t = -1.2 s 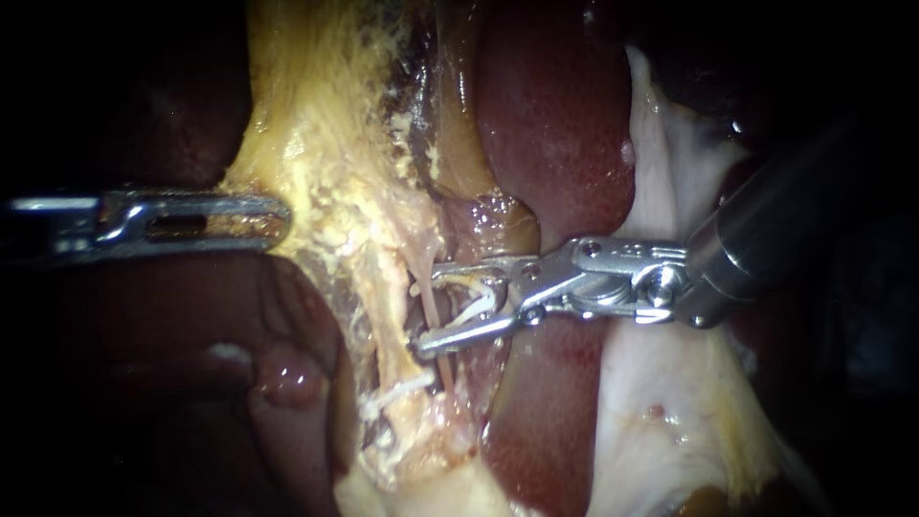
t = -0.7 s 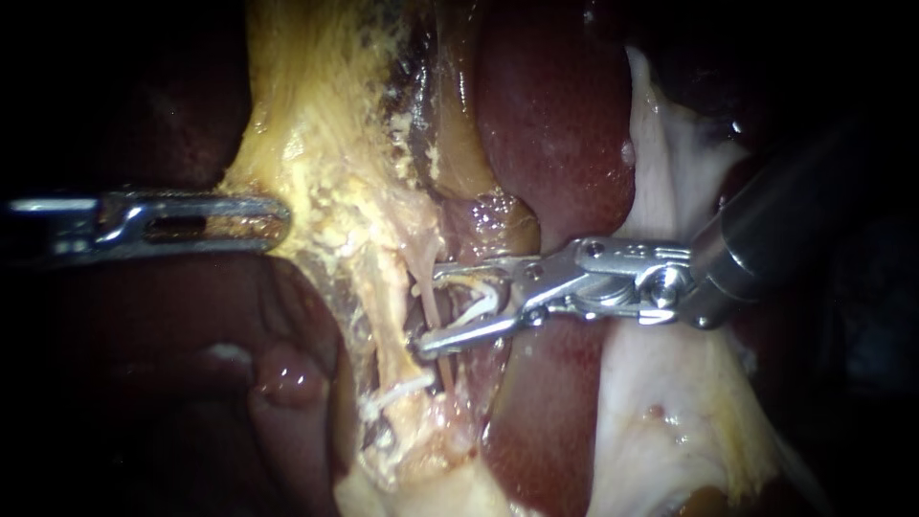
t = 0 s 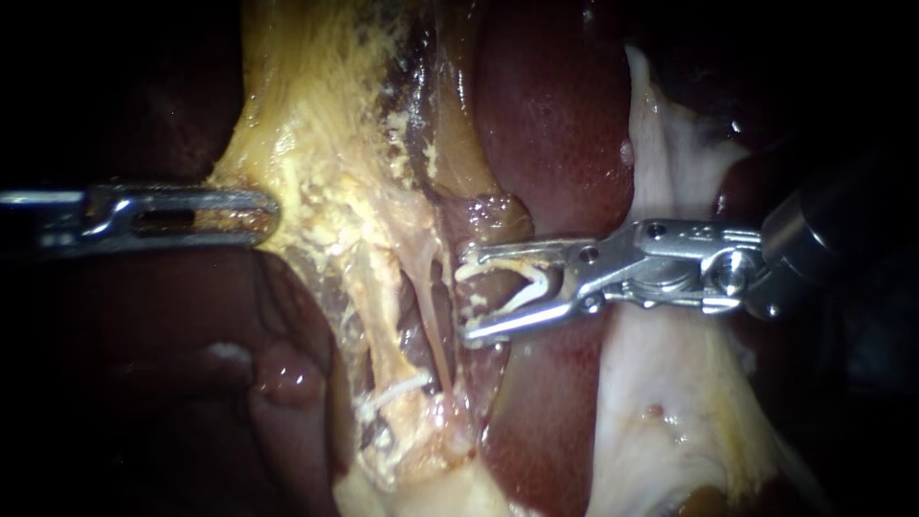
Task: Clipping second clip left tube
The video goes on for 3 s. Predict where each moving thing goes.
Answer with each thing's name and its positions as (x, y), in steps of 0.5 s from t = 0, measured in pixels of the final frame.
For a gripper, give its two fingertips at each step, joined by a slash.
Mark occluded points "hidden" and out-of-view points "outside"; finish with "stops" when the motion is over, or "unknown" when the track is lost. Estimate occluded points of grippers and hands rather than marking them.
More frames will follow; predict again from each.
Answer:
white surgical clip: (510, 290) (459, 325) (441, 340) (421, 367) (401, 387) (388, 393) (376, 395)
right gripper: (464, 254)/(465, 337) (411, 290)/(414, 369) (391, 309)/(394, 385) (372, 340)/(373, 416) (357, 360)/(356, 435) (344, 378)/(344, 427) (332, 396)/(333, 414)

